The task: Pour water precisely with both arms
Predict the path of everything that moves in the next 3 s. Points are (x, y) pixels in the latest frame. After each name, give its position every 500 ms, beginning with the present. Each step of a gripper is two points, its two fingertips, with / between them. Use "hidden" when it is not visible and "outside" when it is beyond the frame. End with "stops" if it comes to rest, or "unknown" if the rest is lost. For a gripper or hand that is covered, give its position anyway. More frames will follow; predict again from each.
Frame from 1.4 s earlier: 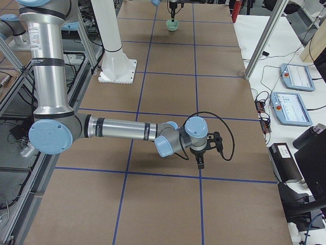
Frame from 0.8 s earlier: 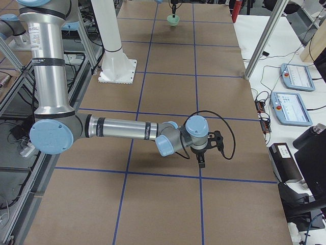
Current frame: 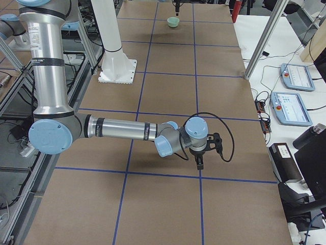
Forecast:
robot's left gripper: (178, 13)/(177, 16) (187, 3)/(186, 8) outside outside stops
robot's right gripper: (196, 150)/(199, 166) (195, 150)/(198, 166) (197, 147)/(199, 164) (192, 141)/(192, 159) (187, 146)/(187, 163) stops

